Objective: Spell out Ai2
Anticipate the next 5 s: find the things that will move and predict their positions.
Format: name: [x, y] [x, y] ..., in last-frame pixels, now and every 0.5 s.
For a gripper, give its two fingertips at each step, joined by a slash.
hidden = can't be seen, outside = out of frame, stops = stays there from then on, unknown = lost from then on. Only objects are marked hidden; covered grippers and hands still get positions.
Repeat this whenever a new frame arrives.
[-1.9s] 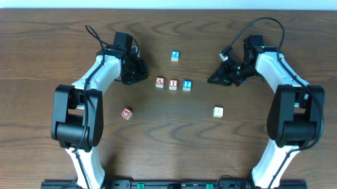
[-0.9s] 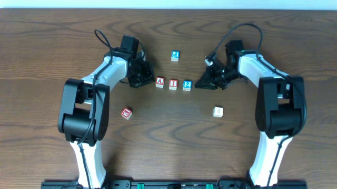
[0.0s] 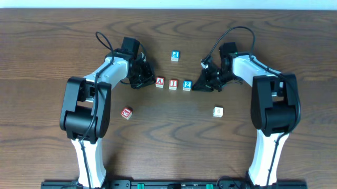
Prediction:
blue 2 block: [187, 86] [186, 85] [184, 85] [182, 85] stops
left gripper: [156, 80]/[155, 82] [158, 81]/[157, 83] [160, 82]/[159, 84] [161, 82]/[160, 84] [160, 83]/[159, 85] [160, 83]/[159, 85] [158, 82]/[157, 84] [140, 68]/[133, 71] [115, 47]/[97, 51] [110, 67]/[82, 71] [110, 98]/[73, 101]
right gripper: [192, 90]/[192, 88] [190, 89]/[190, 87] [188, 89]/[188, 87] [185, 90]/[186, 88] [184, 90]/[184, 88] [184, 89]/[184, 87] [188, 85]/[188, 83] [210, 69]/[221, 67] [242, 48]/[272, 46] [246, 70]/[284, 68] [244, 103]/[286, 100]

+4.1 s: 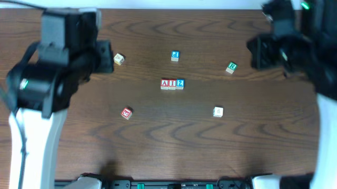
left gripper: [110, 43]/[90, 47] [110, 74]/[80, 77] [110, 104]/[71, 107] [92, 106]/[34, 115] [95, 113]/[46, 123] [103, 121]/[64, 130] [104, 124]/[68, 131] stops
right gripper: [248, 44]/[282, 42] [246, 76]/[284, 74] [244, 109]/[287, 106] [244, 109]/[287, 106] [244, 109]/[287, 106] [244, 109]/[287, 106] [244, 109]/[288, 105] [246, 106]/[291, 103] [249, 103]/[294, 100] [242, 122]/[282, 110] [228, 132]/[260, 122]

